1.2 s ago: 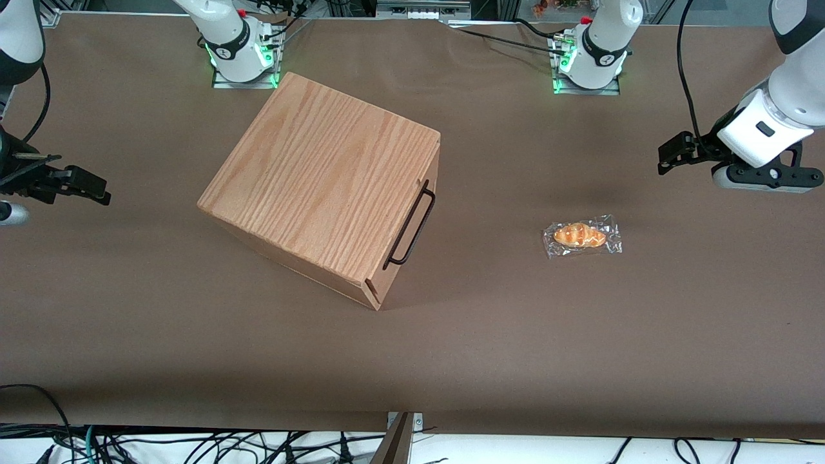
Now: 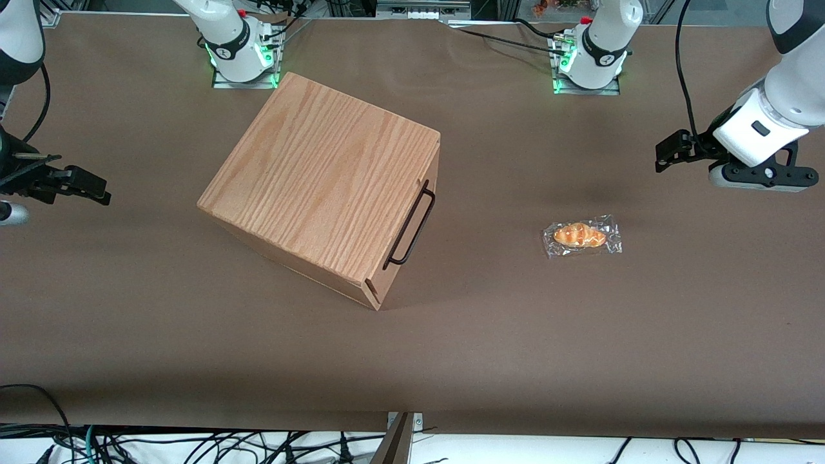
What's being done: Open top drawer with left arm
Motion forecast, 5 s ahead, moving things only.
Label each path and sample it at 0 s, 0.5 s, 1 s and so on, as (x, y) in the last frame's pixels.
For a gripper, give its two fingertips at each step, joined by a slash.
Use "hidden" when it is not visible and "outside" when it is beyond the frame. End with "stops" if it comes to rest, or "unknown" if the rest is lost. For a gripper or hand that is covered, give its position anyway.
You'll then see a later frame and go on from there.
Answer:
wooden drawer with black handle: (344, 192) (344, 192) (344, 192) (344, 192) (344, 192) (344, 192) (344, 192) (346, 193) (360, 199) (388, 211) (413, 222)
gripper: (659, 168)/(709, 171) (653, 166)/(702, 170) (641, 164)/(690, 170) (549, 169)/(593, 186) (462, 201)/(501, 222) (422, 213)/(458, 235) (414, 219)/(449, 240) (413, 222)/(447, 243) (427, 233)/(462, 254) (458, 249)/(495, 268) (480, 257)/(517, 275)

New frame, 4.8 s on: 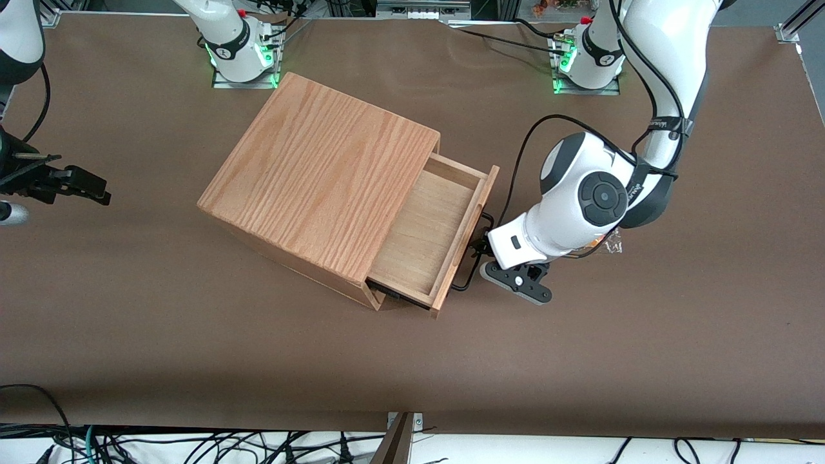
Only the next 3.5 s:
wooden drawer with black handle: (406, 219) (425, 228) (434, 232) stops
gripper: (474, 255)/(511, 273) (494, 261)/(531, 279) (503, 265)/(540, 283) (508, 260)/(544, 275) (521, 240)/(557, 255) (600, 194)/(646, 211) (653, 184)/(708, 195) (658, 172)/(709, 179)

